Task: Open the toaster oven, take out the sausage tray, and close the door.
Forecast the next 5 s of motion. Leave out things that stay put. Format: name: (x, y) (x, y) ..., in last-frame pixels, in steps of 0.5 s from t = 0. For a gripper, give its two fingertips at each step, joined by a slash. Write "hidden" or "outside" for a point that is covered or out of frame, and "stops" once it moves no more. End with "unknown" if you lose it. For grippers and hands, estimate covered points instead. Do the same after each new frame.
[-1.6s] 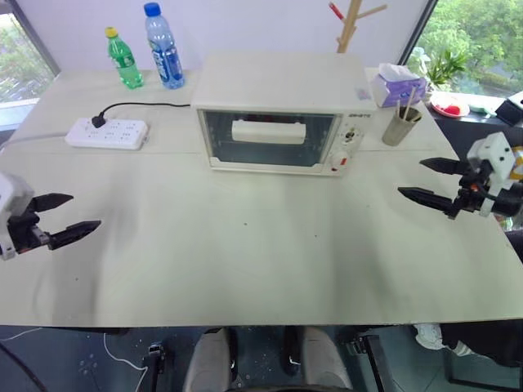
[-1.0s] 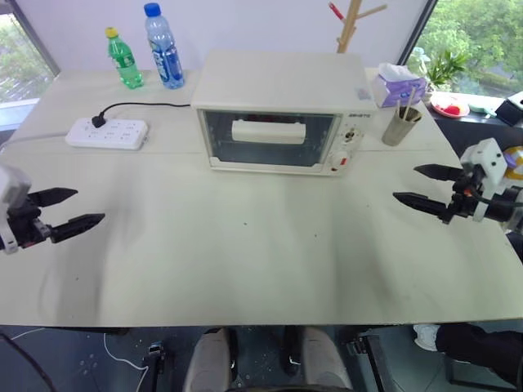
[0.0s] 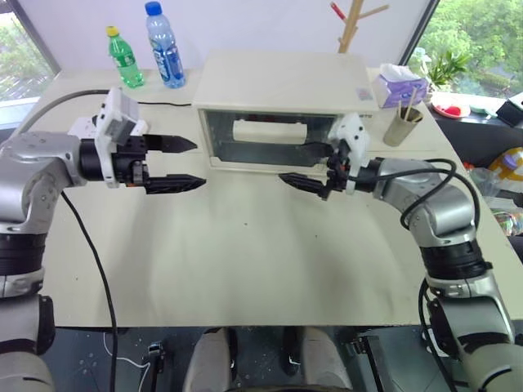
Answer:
glass toaster oven door with white handle: (267, 140) (266, 146) (264, 152) (263, 158) (265, 163) (265, 168) (262, 190) (261, 201) (259, 200) stops
left gripper: (198, 146)/(207, 180) (203, 139)/(211, 166) (209, 131)/(215, 152) (219, 127)/(221, 133) (223, 136)/(222, 142) (225, 150)/(223, 154) (228, 191)/(225, 194) (215, 187)/(217, 198) (190, 148)/(201, 174) (194, 151)/(207, 178) (199, 152)/(212, 179)
right gripper: (295, 148)/(278, 175) (291, 154)/(274, 183) (287, 160)/(270, 191) (284, 167)/(266, 200) (295, 177)/(278, 208) (314, 194)/(297, 225) (347, 203)/(335, 237) (344, 180)/(329, 215) (322, 154)/(301, 189) (281, 147)/(278, 165) (272, 134)/(270, 152)

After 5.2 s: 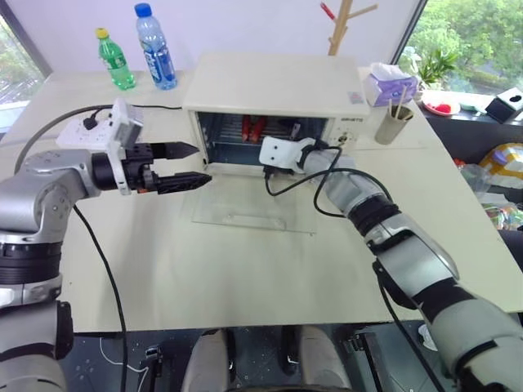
glass toaster oven door with white handle: (256, 201) (256, 201) (255, 201) (256, 201) (261, 204) (267, 207) (268, 205) (262, 203) stops
metal tray with two sausages: (261, 129) (261, 129) (260, 130) (261, 139) (263, 156) (266, 164) (266, 165) (267, 169) (266, 178) (259, 186) (256, 185)
left gripper: (199, 150)/(212, 177) (203, 149)/(215, 174) (208, 143)/(220, 165) (211, 143)/(221, 164) (204, 150)/(211, 172) (200, 154)/(204, 175) (206, 145)/(212, 163) (205, 152)/(211, 167) (205, 177)/(205, 189) (223, 198)/(214, 203) (230, 206)/(226, 208)
right gripper: (269, 132)/(267, 149) (273, 134)/(271, 140) (271, 139)/(270, 144) (271, 152)/(271, 156) (275, 170)/(276, 174) (280, 178)/(282, 183) (282, 178)/(283, 183) (282, 183)/(284, 188) (281, 191)/(284, 196) (276, 197)/(279, 201) (275, 197)/(278, 201)

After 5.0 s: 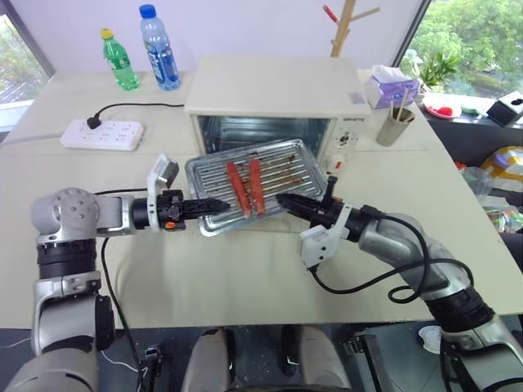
glass toaster oven door with white handle: (258, 202) (258, 202) (258, 202) (261, 202) (262, 176) (264, 150) (268, 145) (268, 145) (268, 145) (265, 145) (259, 145)
metal tray with two sausages: (256, 185) (249, 195) (204, 198) (154, 216) (135, 219) (117, 222) (155, 224) (221, 221) (268, 225) (266, 226) (261, 226)
left gripper: (230, 206)/(226, 208) (228, 216)/(225, 218) (189, 223)/(186, 226) (150, 247)/(149, 251) (134, 251)/(133, 255) (118, 255)/(117, 259) (149, 252)/(147, 255) (201, 242)/(198, 245) (239, 239)/(235, 242) (234, 234)/(229, 237) (212, 238)/(206, 240)
right gripper: (275, 197)/(278, 201) (284, 194)/(284, 223) (319, 216)/(312, 247) (341, 207)/(334, 231) (332, 181)/(323, 204) (323, 155)/(311, 176) (325, 181)/(316, 207) (335, 205)/(325, 239) (344, 221)/(333, 259) (346, 220)/(333, 257) (349, 217)/(334, 253)

